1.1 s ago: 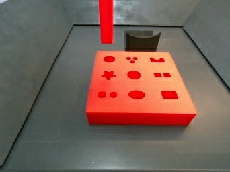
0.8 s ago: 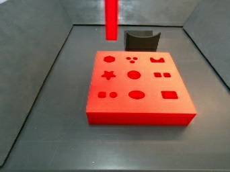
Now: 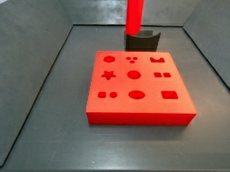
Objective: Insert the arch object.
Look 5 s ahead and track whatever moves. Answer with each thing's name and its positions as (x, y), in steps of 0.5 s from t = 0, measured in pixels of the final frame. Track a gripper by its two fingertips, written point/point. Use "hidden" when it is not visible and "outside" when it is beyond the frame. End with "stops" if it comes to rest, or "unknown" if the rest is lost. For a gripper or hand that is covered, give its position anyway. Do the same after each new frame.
long red arch peg: (135, 8) (142, 10) (153, 12) (163, 13) (168, 16) (171, 20) (173, 24) (168, 29) (165, 33) (165, 33) (164, 35)
gripper: outside outside outside outside outside (182, 8)/(176, 4) (181, 10)/(176, 5) (174, 16)/(170, 11) (173, 22)/(170, 17) (172, 22)/(169, 17) (171, 24)/(167, 19)

